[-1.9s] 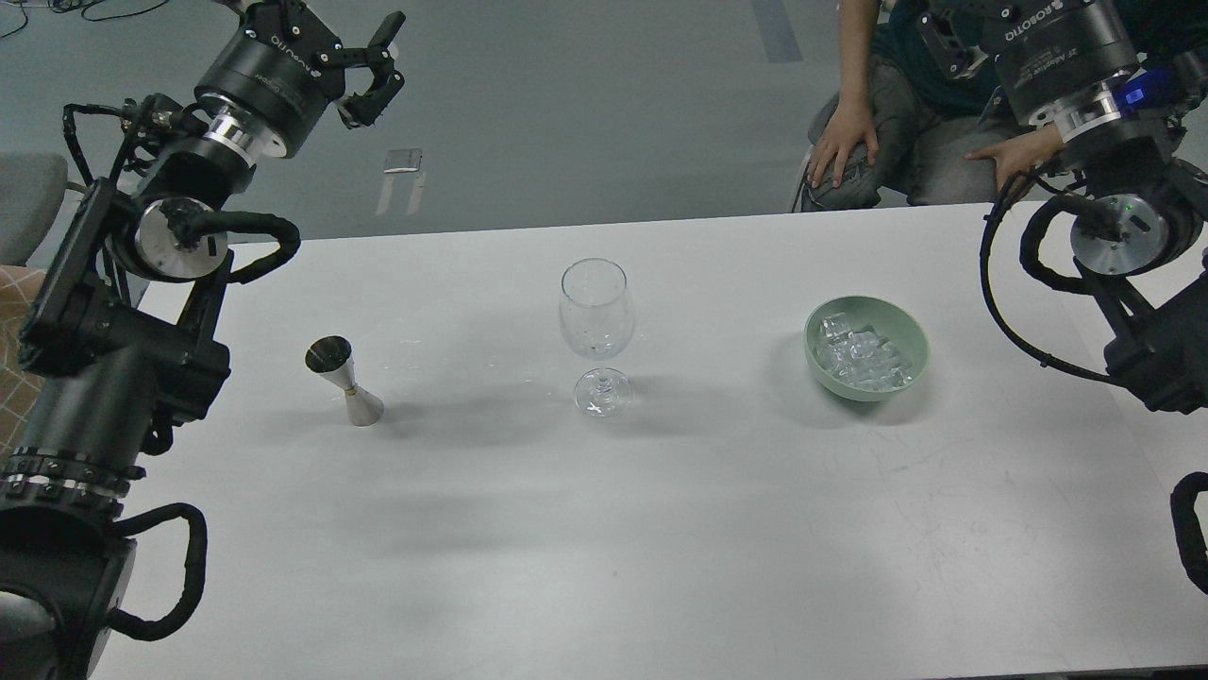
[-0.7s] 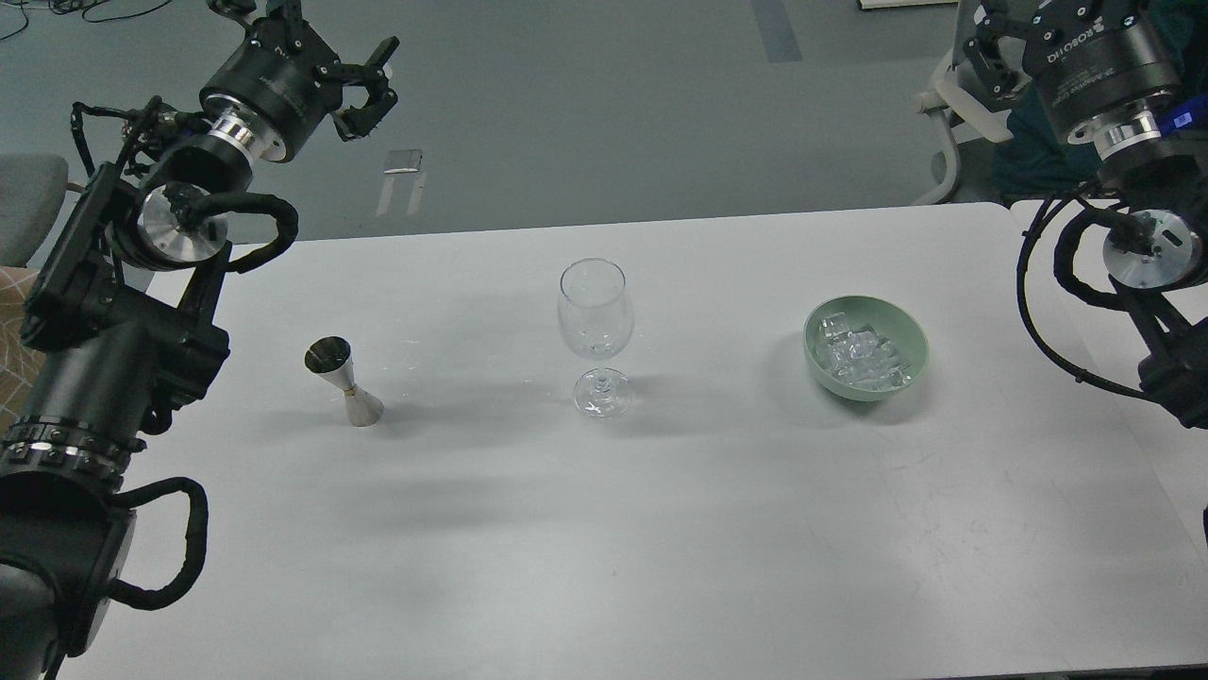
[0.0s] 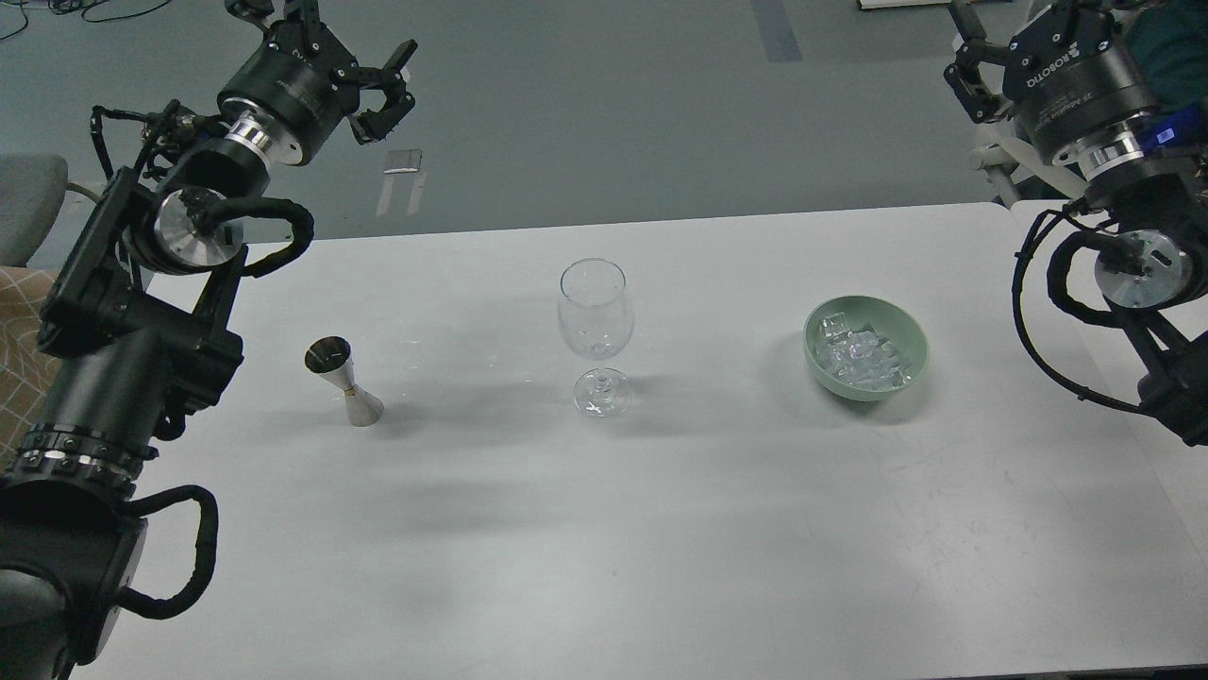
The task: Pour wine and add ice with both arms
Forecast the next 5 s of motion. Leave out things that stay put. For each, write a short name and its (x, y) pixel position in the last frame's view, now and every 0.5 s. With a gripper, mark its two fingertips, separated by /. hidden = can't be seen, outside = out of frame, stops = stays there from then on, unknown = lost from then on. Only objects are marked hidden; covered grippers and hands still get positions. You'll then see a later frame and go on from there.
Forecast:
robot's left gripper: outside/(406, 38) outside/(415, 35) outside/(377, 78) (146, 108)/(252, 178) (152, 320)/(251, 359) (248, 394)/(334, 421) (273, 389)/(352, 417) (278, 382)/(355, 410) (287, 369)/(361, 397) (305, 355)/(377, 383) (323, 340)/(380, 363)
robot's right gripper: outside/(962, 2) outside outside outside/(970, 1) outside/(957, 17) outside/(962, 19) outside/(956, 26) outside/(955, 36) outside/(947, 48) stops

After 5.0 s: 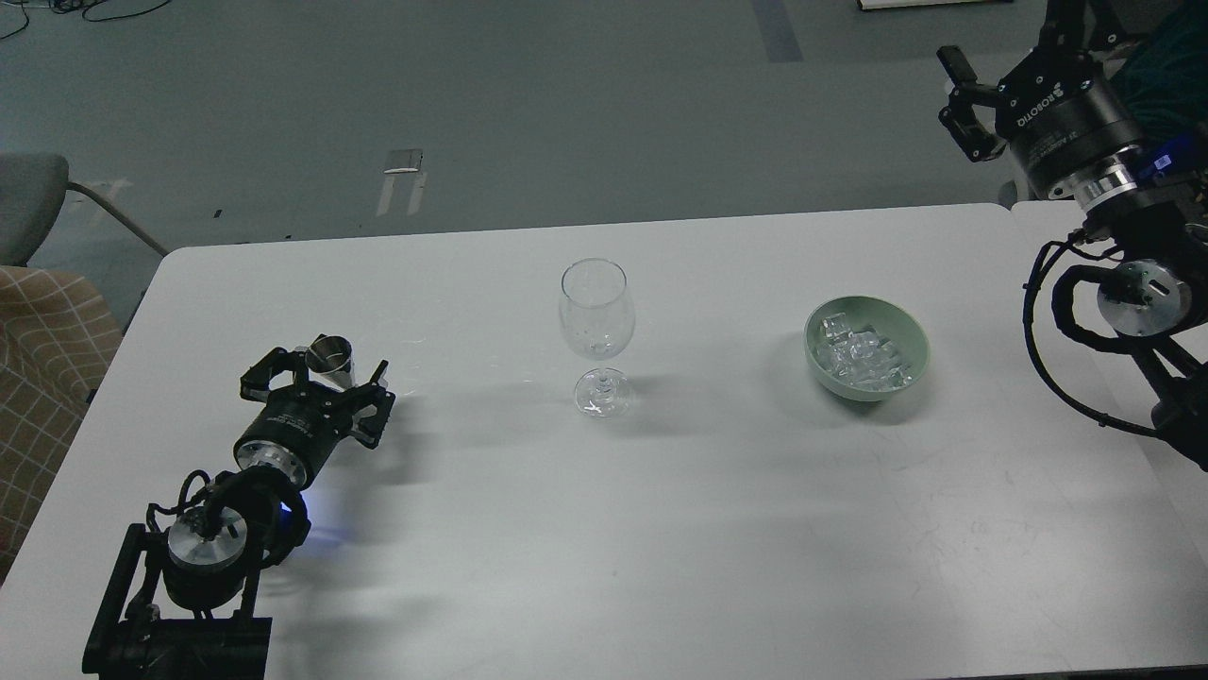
steel jigger: (345, 382) (345, 382) (345, 382) (349, 378) (349, 365) (383, 311) (419, 260) (487, 265) (524, 260) (530, 248) (535, 239)
robot's left gripper: (323, 340)/(380, 364) (332, 351)/(378, 370) (336, 355)/(368, 367) (347, 350)/(367, 358) (356, 351)/(356, 351) (366, 301)/(366, 301) (430, 248)/(430, 248) (506, 257)/(506, 257) (535, 255)/(535, 255) (540, 237)/(540, 237) (546, 232)/(546, 232)
robot's right gripper: outside/(950, 49) outside/(952, 52) outside/(951, 58) outside/(950, 58) outside/(952, 58) outside/(952, 63) outside/(951, 71) outside/(953, 78) (1028, 5)/(951, 89) stops

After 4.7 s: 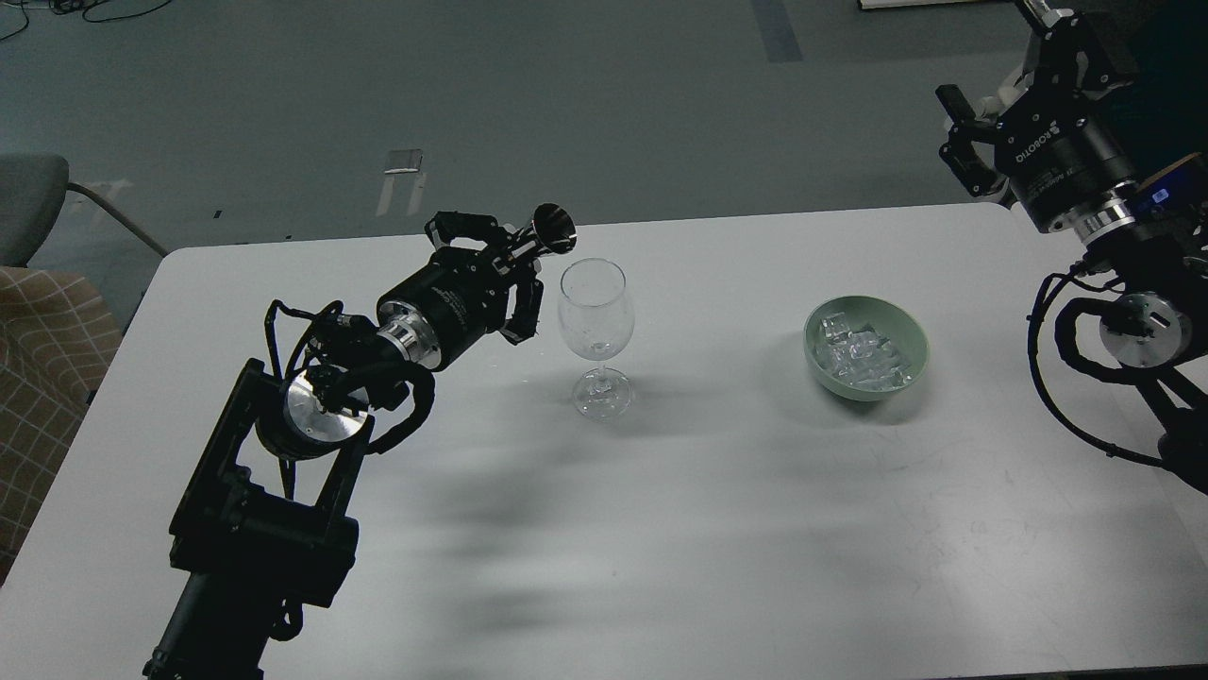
steel jigger: (530, 244) (538, 236) (545, 229) (545, 226) (539, 225) (524, 215) (516, 208) (516, 202) (519, 194) (527, 191) (535, 192)
robot's left gripper: (537, 234)/(537, 234) (547, 229)/(547, 229) (551, 217)/(551, 217) (550, 214)/(550, 214) (539, 210)/(539, 210) (512, 201)/(512, 201) (505, 194)/(505, 194) (512, 184)/(512, 184) (514, 173)/(514, 173) (519, 163)/(519, 163) (532, 172)/(532, 172)

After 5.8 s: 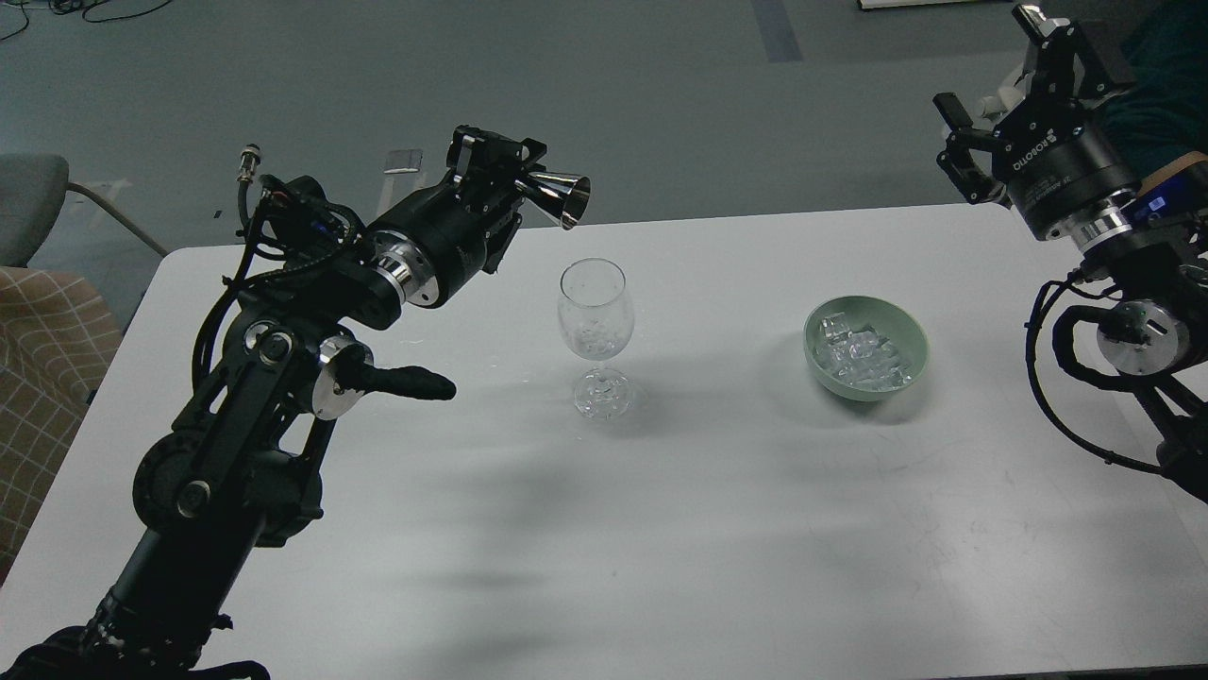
steel jigger: (544, 189) (521, 159) (443, 209) (350, 293) (311, 356) (316, 382) (319, 399) stops
robot's left gripper: (538, 155)/(538, 155) (530, 139)/(530, 139) (359, 141)/(360, 142) (310, 276)/(324, 281) (308, 342)/(335, 352) (301, 349)/(349, 366) (288, 353)/(359, 377) (282, 371)/(361, 397) (244, 431)/(327, 457) outside/(68, 377) (61, 46)/(163, 131)
robot's right gripper: (1022, 13)/(946, 96) (1021, 13)/(945, 96) (1019, 14)/(943, 97) (1014, 18)/(939, 100) (1009, 25)/(936, 107) (1007, 31)/(936, 112) (1009, 29)/(937, 110) (1009, 29)/(937, 110) (1031, 18)/(957, 101) (1021, 60)/(975, 140) (913, 237)/(947, 262)

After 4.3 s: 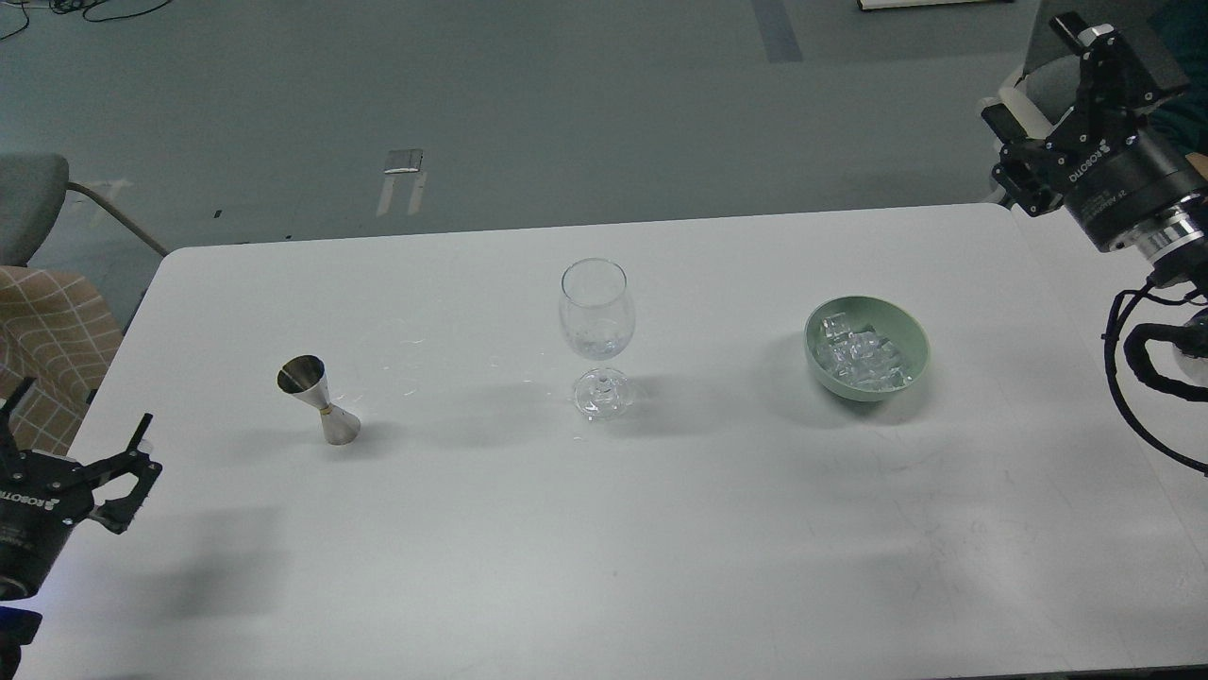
clear ice cube: (864, 344) (864, 344) (864, 344) (864, 344) (864, 344) (864, 344) (864, 344) (864, 344) (863, 342) (870, 316) (841, 227)
robot's left gripper: (18, 382)/(130, 415) outside/(98, 218) outside/(283, 94) (243, 6)/(313, 100) (256, 12)/(326, 104) stops
robot's right gripper: (1059, 26)/(994, 111) (941, 186)/(951, 234) (884, 321)/(942, 302) (910, 340)/(962, 312) (865, 341)/(898, 323) (850, 355)/(882, 338) (841, 359)/(875, 342) (850, 360)/(885, 344) (842, 357)/(864, 348) (849, 350)/(849, 350) (857, 207)/(857, 207)

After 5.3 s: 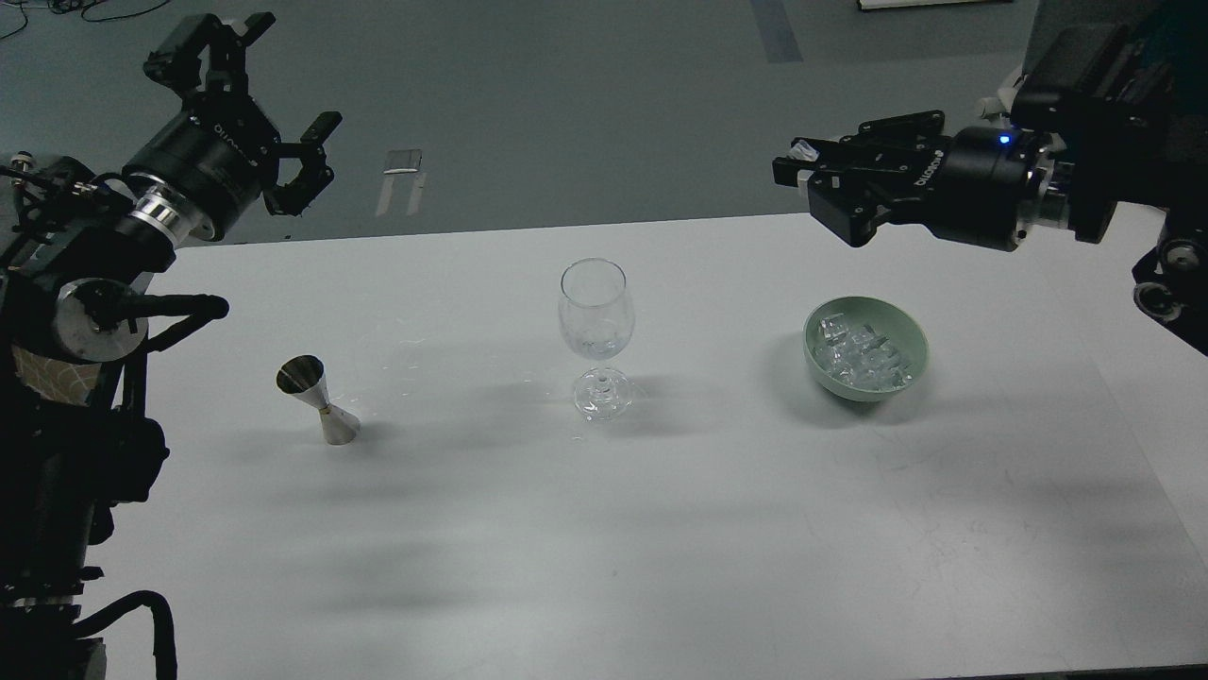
clear ice cube: (804, 151) (667, 154) (605, 180) (604, 218) (597, 254) (582, 256) (586, 269) (597, 335) stops
robot's left gripper: (264, 16)/(329, 108) (286, 26)/(345, 118) (290, 31)/(347, 123) (293, 33)/(350, 124) (285, 27)/(343, 119) (279, 25)/(338, 118) (276, 22)/(336, 115) (264, 18)/(325, 112) outside/(314, 89) outside/(295, 77) outside/(299, 19)
robot's right gripper: (773, 171)/(773, 171) (650, 179)/(650, 179) (575, 191)/(577, 188) (616, 240)/(618, 236) (601, 279)/(603, 275) (580, 281)/(587, 269) (577, 285)/(596, 252) (542, 236)/(591, 180) outside outside outside

